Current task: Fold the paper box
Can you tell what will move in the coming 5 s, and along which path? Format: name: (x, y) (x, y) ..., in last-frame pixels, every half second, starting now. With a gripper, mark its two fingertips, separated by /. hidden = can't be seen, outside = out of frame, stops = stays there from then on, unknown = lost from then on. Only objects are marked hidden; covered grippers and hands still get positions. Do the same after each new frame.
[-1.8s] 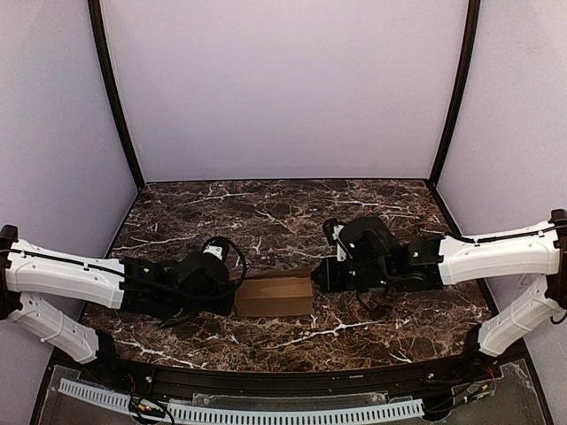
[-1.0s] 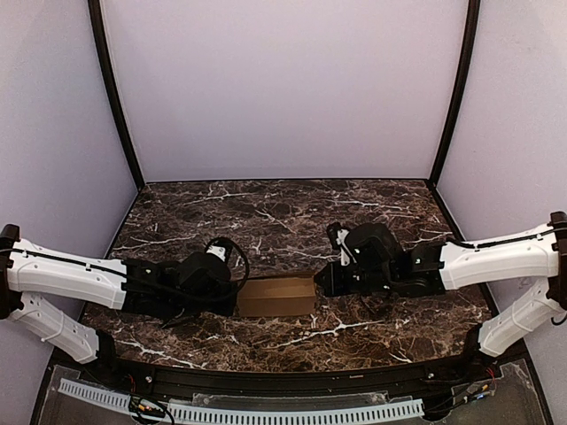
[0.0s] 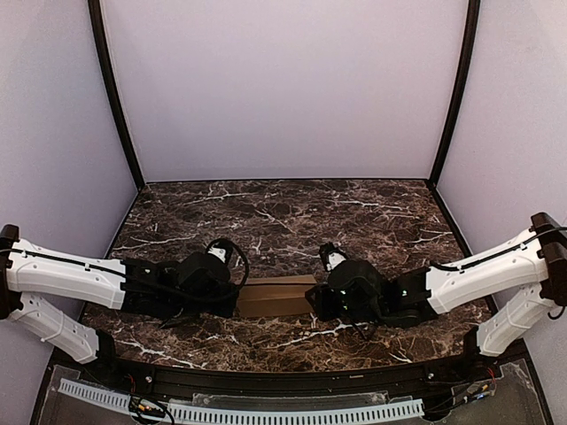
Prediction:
brown paper box: (277, 297) (278, 297) (281, 297) (284, 297) (287, 297) (288, 297) stops
robot's left gripper: (234, 294)/(238, 295) (234, 295)/(238, 296) (237, 295)/(241, 295) (240, 295)/(249, 298) (236, 300)/(255, 306) (255, 285)/(256, 285) (256, 296)/(256, 296) stops
robot's right gripper: (306, 295)/(319, 291) (301, 277)/(313, 272) (284, 269)/(285, 268) (281, 282)/(281, 282) (281, 285)/(281, 285) (281, 286)/(281, 285) (280, 286)/(281, 286) (297, 271)/(298, 271) (321, 267)/(321, 267) (321, 284)/(321, 284) (326, 284)/(326, 284)

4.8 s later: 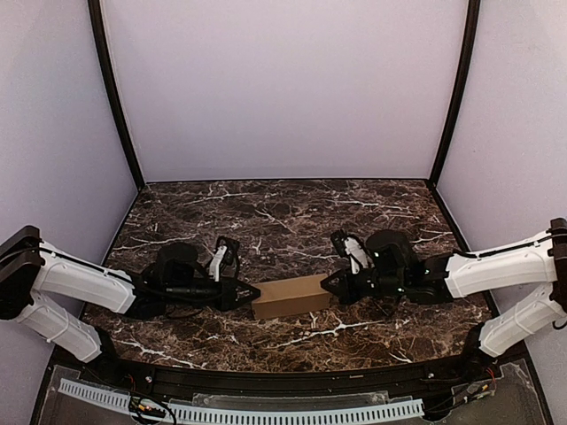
brown paper box: (291, 296) (291, 296) (292, 300) (286, 299) (286, 299) (286, 300) (284, 305) (283, 305) (283, 305) (283, 305) (285, 301)
robot's left gripper: (258, 293)/(258, 293) (259, 279)/(260, 279) (270, 277)/(271, 277) (268, 293)/(268, 293) (263, 292)/(263, 292) (270, 291)/(271, 291) (273, 293)/(273, 293) (259, 289)/(259, 289) (239, 303)/(246, 306) (234, 300)/(250, 304) (247, 294)/(264, 298)
robot's right gripper: (323, 284)/(324, 283) (324, 289)/(324, 289) (325, 318)/(325, 318) (310, 304)/(311, 304) (292, 305)/(293, 305) (287, 305)/(288, 305) (318, 304)/(319, 304) (327, 282)/(331, 280) (311, 258)/(322, 252) (312, 284)/(331, 277) (305, 294)/(328, 287)

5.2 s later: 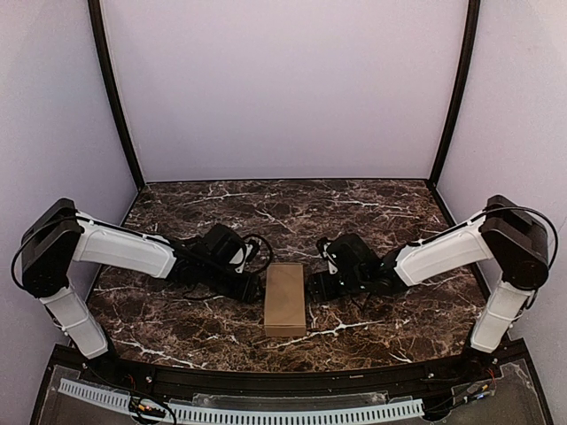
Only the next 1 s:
robot's left gripper: (248, 291)/(265, 295) (245, 275)/(267, 281) (224, 242)/(257, 253)
robot's right gripper: (304, 289)/(329, 283) (309, 279)/(340, 270) (336, 243)/(370, 233)

